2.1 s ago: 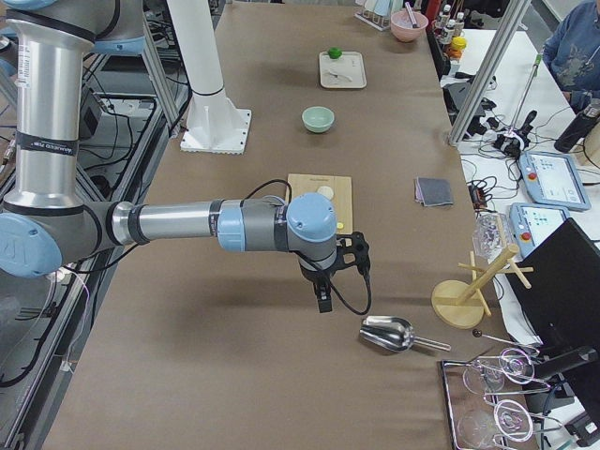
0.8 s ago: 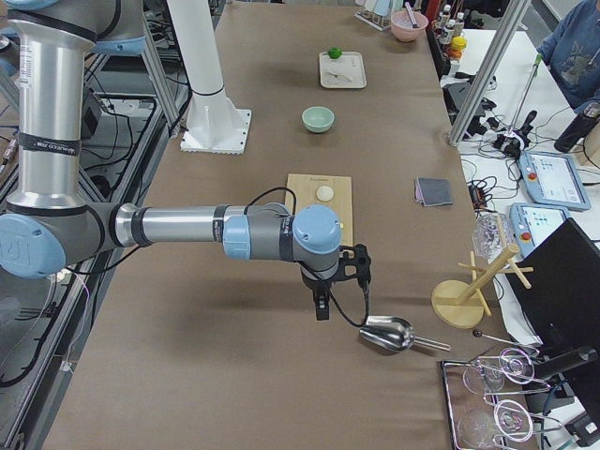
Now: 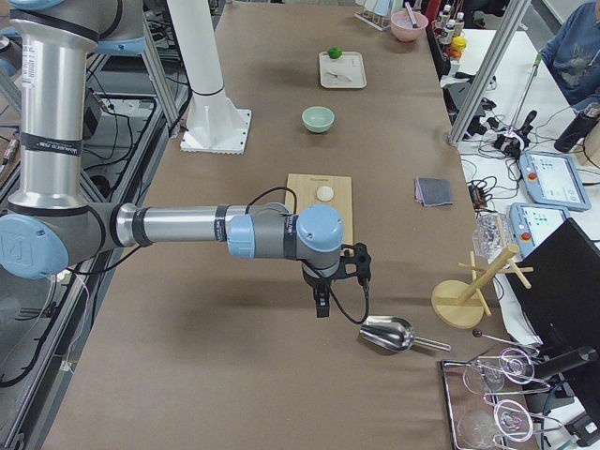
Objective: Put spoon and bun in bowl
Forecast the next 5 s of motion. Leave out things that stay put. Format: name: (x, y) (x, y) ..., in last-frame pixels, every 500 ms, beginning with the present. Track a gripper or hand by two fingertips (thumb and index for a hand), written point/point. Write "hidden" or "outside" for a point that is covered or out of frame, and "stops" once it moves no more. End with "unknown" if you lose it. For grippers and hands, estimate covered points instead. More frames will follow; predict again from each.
human hand on the right: outside outside outside outside outside (567, 98)/(571, 108) outside outside outside outside (577, 80)/(581, 86)
robot's left gripper: outside outside outside outside outside outside/(339, 4) (351, 18)/(345, 26) (351, 42)/(343, 49) (351, 59)/(342, 67) (351, 65)/(342, 72) (347, 70)/(341, 75)
robot's right gripper: (319, 275)/(322, 308) (317, 272)/(320, 305) (319, 271)/(322, 304) (319, 273)/(322, 306) (319, 276)/(322, 309) (325, 257)/(330, 290) (330, 215)/(334, 243) (327, 183)/(330, 206) (321, 178)/(324, 199) (325, 178)/(329, 197) (327, 178)/(330, 197)

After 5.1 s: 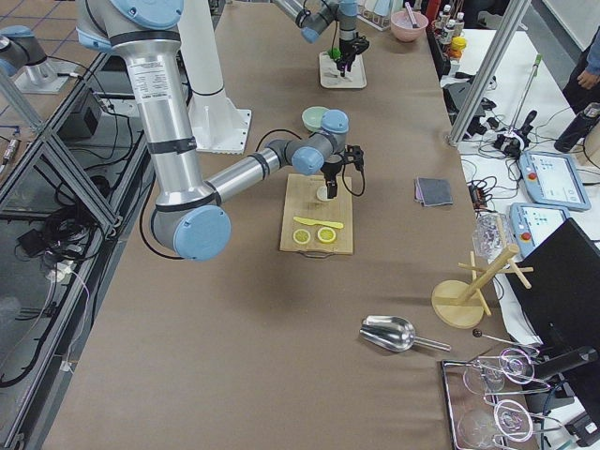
white bun: (324, 193) (324, 193) (324, 193) (324, 193) (326, 189) (331, 177) (331, 162) (326, 140) (320, 119) stops
white spoon: (338, 76) (340, 80) (341, 83) (337, 90) (331, 96) hidden hidden hidden (325, 121) stops
robot's left gripper: (346, 71)/(341, 75) (342, 74)/(341, 76) (346, 76)/(344, 77) (340, 92)/(339, 93) (333, 99)/(332, 100) (326, 109)/(325, 110) (326, 115)/(325, 116) (342, 102)/(336, 108) (359, 68)/(350, 75) (359, 61)/(350, 67) (356, 58)/(347, 65)
robot's right gripper: (327, 178)/(330, 197) (328, 177)/(331, 196) (328, 178)/(332, 197) (327, 181)/(330, 197) (325, 189)/(326, 194) (330, 179)/(330, 182) (335, 159)/(336, 161) (332, 138)/(332, 140) (322, 115)/(322, 117) (322, 105)/(322, 108) (323, 104)/(321, 120)

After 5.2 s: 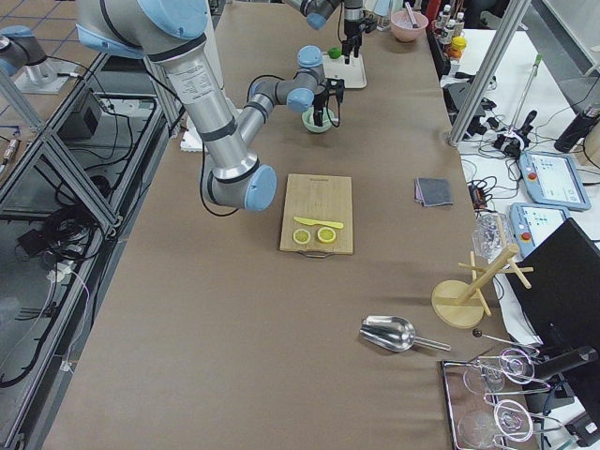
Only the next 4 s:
robot's left gripper: (354, 55)/(346, 61) (351, 34)/(345, 41) (342, 8)/(337, 16) outside outside stops
robot's right gripper: (323, 110)/(321, 128) (338, 146)/(339, 167) (354, 198)/(360, 222) (341, 243)/(349, 272) (333, 255)/(339, 285) (330, 260)/(335, 290) (326, 262)/(329, 294) (321, 266)/(322, 299) (319, 271)/(320, 304)

